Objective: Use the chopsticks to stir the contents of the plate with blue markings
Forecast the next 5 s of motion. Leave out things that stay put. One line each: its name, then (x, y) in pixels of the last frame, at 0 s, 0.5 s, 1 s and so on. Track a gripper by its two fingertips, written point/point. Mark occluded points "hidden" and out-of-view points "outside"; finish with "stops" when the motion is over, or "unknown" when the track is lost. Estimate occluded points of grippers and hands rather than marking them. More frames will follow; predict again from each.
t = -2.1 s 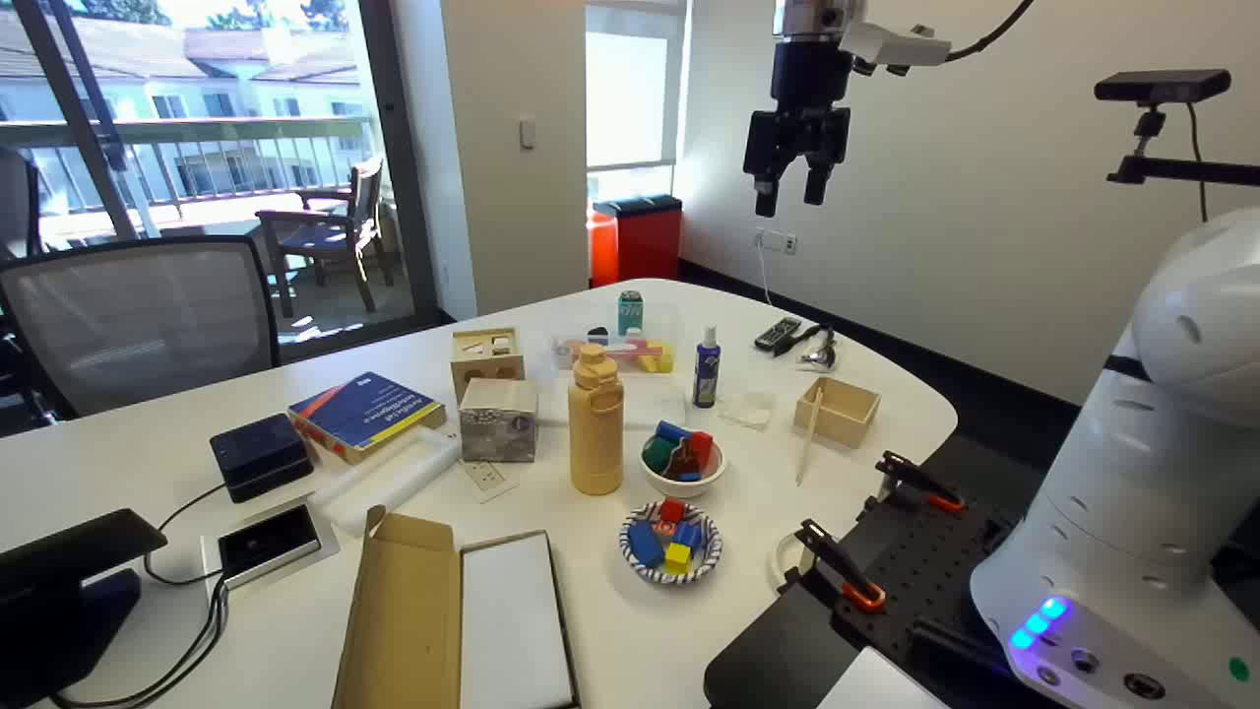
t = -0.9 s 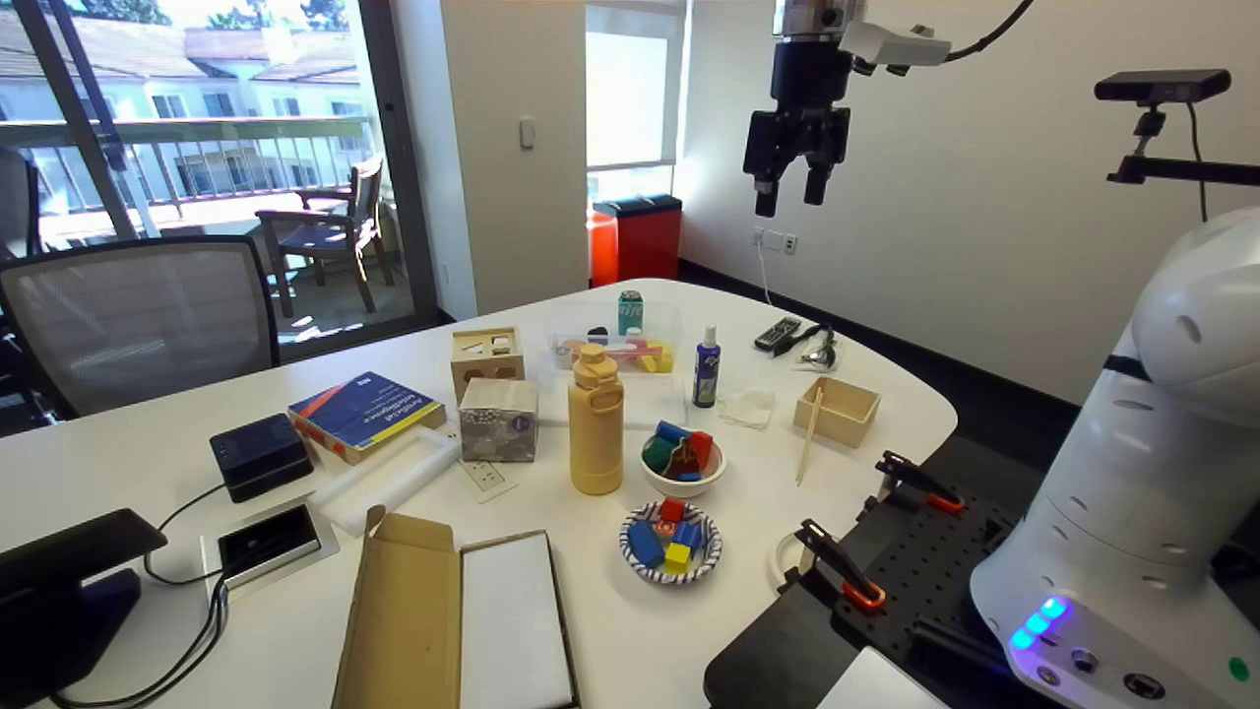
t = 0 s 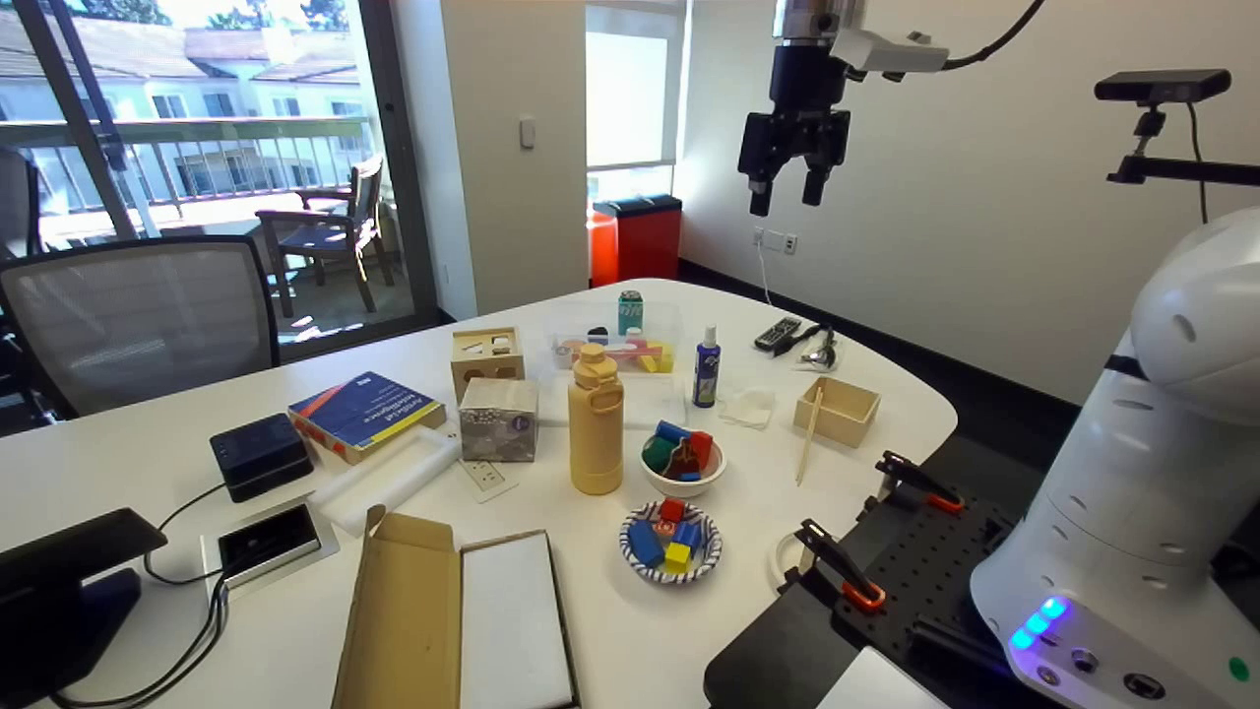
wooden chopsticks: (809, 435) (809, 435) (809, 435) (809, 435) (809, 435) (809, 435) (809, 435) (810, 436) (812, 435) (810, 424) (809, 380)
gripper: (805, 205)/(759, 214) (828, 239)/(776, 240) (867, 304)/(816, 297) (874, 353)/(827, 339) (858, 379)/(816, 362) (855, 399)/(813, 384) (852, 406)/(810, 391) (851, 410)/(819, 398) (838, 408)/(830, 405) (836, 406)/(832, 404) (838, 338)/(832, 337)

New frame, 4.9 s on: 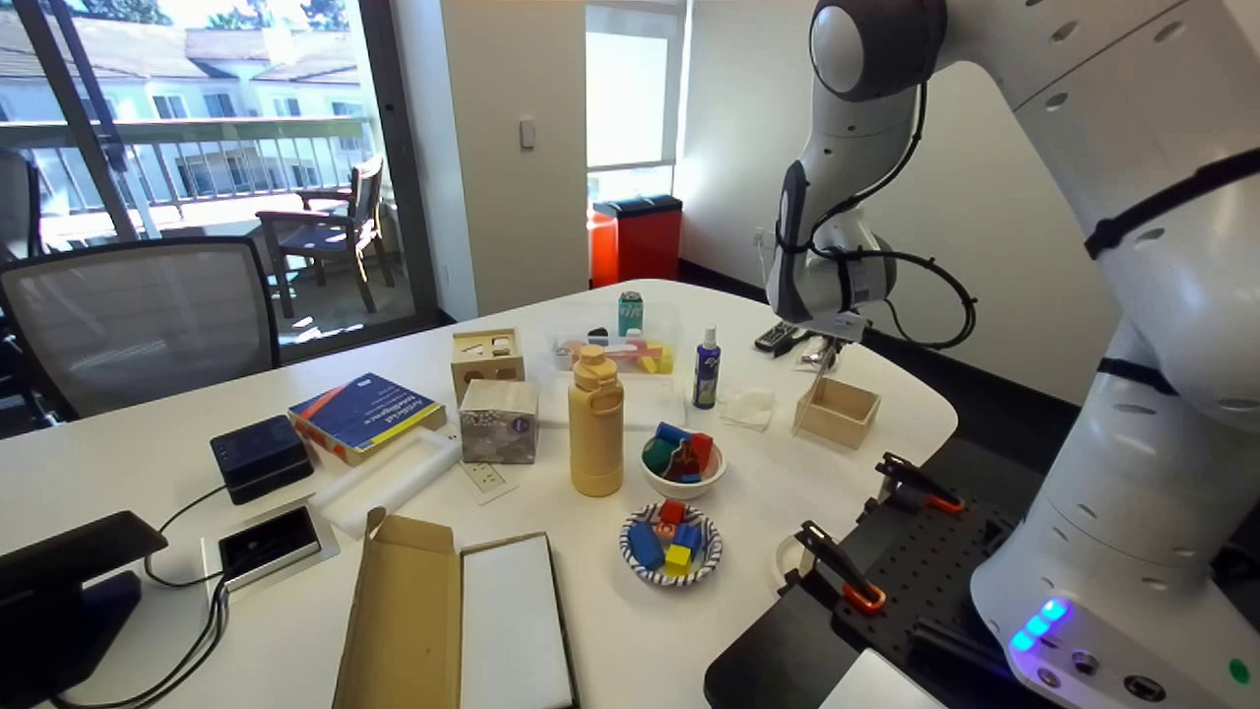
wooden chopsticks: (811, 386) (776, 368) (723, 385) (681, 422) (675, 458) (681, 476) (665, 479) (656, 479) (669, 480) (667, 481) (649, 482)
yellow block: (677, 557) (677, 557) (677, 557) (677, 557) (677, 557) (677, 557) (665, 552) (653, 550) (669, 559) stops
red block: (671, 512) (671, 512) (671, 512) (671, 512) (671, 512) (671, 511) (660, 507) (646, 505) (652, 513) (652, 519) (646, 521)
gripper: (839, 350)/(834, 348) (799, 309)/(793, 308) (739, 317)/(733, 316) (685, 349)/(679, 348) (670, 387)/(664, 387) (676, 404)/(670, 404) (657, 399)/(651, 400) (647, 406)/(642, 406) (664, 419)/(658, 419) (665, 397)/(659, 397) (644, 398)/(638, 398)

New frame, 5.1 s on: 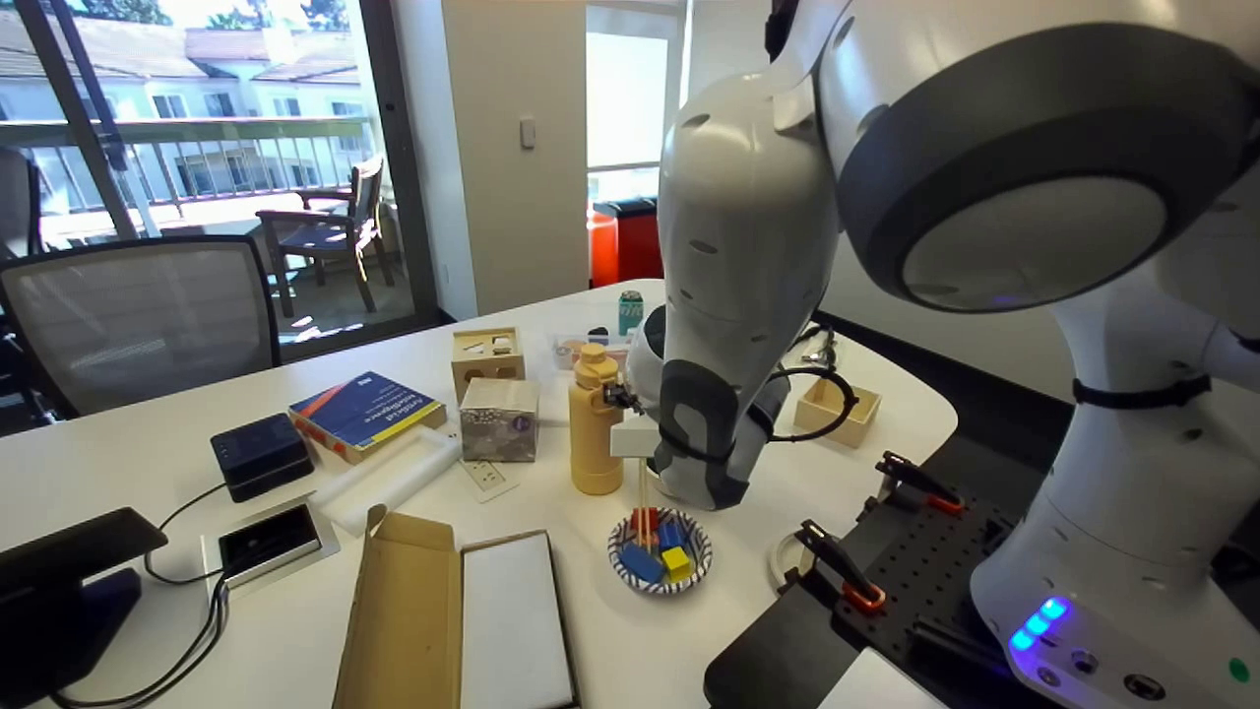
wooden chopsticks: (644, 483) (670, 477) (658, 470) (660, 472) (665, 475) (656, 474) (658, 481) (671, 479) (669, 477) (688, 444) (728, 402)
yellow block: (675, 563) (675, 563) (674, 562) (678, 558) (683, 555) (681, 547) (684, 547) (693, 546) stops
large blue block: (640, 563) (640, 563) (640, 563) (645, 562) (651, 560) (652, 557) (660, 563) (671, 563) stops
gripper: (642, 403)/(636, 403) (668, 402)/(662, 402) (667, 388)/(660, 387) (654, 395)/(648, 395) (670, 396)/(664, 396) (668, 388)/(662, 388) (661, 403)/(655, 403) (679, 399)/(673, 398) (677, 388)/(671, 388) (685, 383)/(678, 383) (747, 319)/(741, 319)

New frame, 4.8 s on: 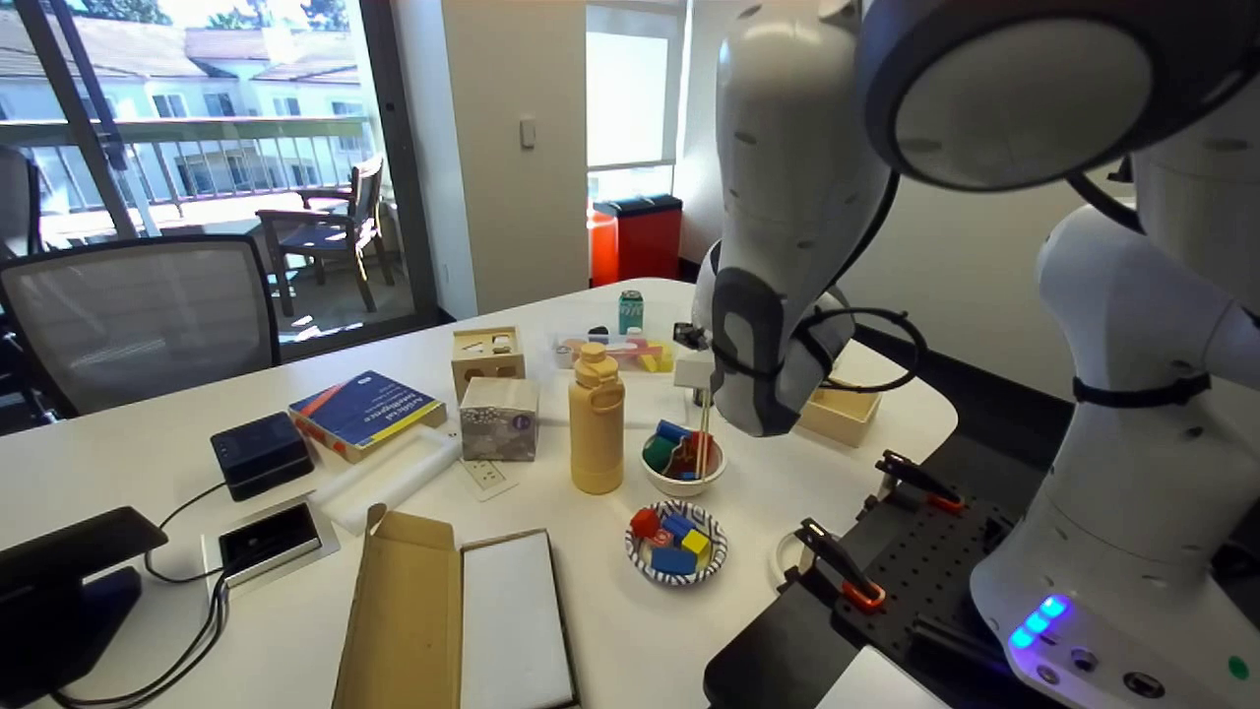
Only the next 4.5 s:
wooden chopsticks: (705, 418) (764, 378) (801, 363) (804, 385) (808, 407) (805, 424) (796, 441) (787, 456) stops
gripper: (712, 350)/(706, 350) (803, 283)/(797, 281) (840, 305)/(834, 303) (845, 339)/(840, 338) (845, 367)/(840, 365) (848, 374)/(843, 373) (856, 378)/(833, 368) (862, 375)/(823, 358) (858, 367)/(818, 350) (856, 361)/(817, 345)

